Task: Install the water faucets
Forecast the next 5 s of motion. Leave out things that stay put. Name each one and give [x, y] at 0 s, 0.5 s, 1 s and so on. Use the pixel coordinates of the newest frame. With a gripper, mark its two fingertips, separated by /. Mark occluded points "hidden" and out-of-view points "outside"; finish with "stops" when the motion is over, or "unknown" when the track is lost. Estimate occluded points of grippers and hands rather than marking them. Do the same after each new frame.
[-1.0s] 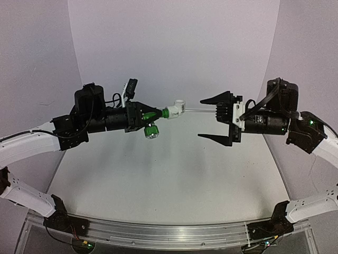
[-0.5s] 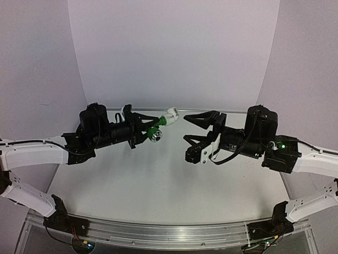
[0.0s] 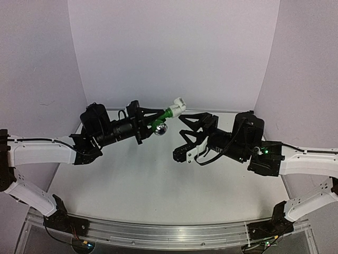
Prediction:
green faucet with chrome knob: [160, 121] [164, 127] [165, 129] [164, 126] [171, 116] [179, 124] [181, 134] [179, 140] stops
white pipe elbow fitting: [177, 107] [184, 112] [186, 114] [187, 115] [191, 122] [195, 136] [194, 146] [192, 151] stops
robot's left gripper: [164, 118]/[163, 112] [170, 123]/[169, 117] [172, 126]/[171, 120] [172, 128]/[170, 114] [135, 106]/[145, 87] [108, 103]/[126, 93] [125, 112]/[139, 108] [126, 112]/[140, 108] [126, 112]/[140, 109] [126, 112]/[140, 109] [127, 115]/[142, 110]
robot's right gripper: [181, 131]/[180, 117] [181, 125]/[181, 112] [180, 123]/[180, 114] [180, 123]/[181, 114] [183, 126]/[186, 115] [190, 135]/[194, 129] [190, 144]/[194, 140] [187, 151]/[191, 148] [186, 151]/[191, 148] [185, 151]/[192, 147] [186, 147]/[199, 140]

